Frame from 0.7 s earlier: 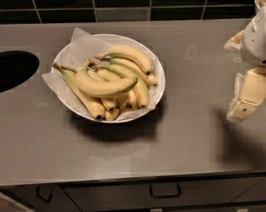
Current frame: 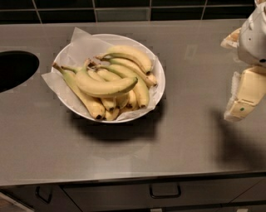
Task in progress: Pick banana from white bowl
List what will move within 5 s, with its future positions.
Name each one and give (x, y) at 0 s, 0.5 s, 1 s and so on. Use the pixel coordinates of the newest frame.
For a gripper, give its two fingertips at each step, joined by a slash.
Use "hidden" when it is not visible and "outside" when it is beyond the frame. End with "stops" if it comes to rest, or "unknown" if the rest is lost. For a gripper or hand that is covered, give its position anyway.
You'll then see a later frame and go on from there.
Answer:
robot gripper with beige fingers: (223, 45)/(228, 119) (204, 44)/(214, 121) (186, 43)/(199, 123) (161, 40)/(179, 123) (127, 35)/(150, 120) (117, 46)/(136, 117) (113, 57)/(127, 114) (113, 66)/(124, 111) (114, 71)/(124, 112) (117, 80)/(122, 105) (118, 83)/(121, 103)

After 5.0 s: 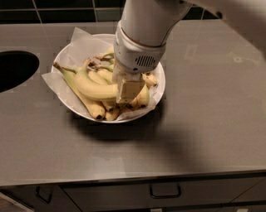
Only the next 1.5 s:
yellow banana with green tip: (103, 88) (100, 81) (97, 74) (95, 70)
robot gripper with beige fingers: (118, 83)/(121, 103) (113, 75)/(116, 96) (108, 66)/(111, 90) (105, 60)/(108, 85)

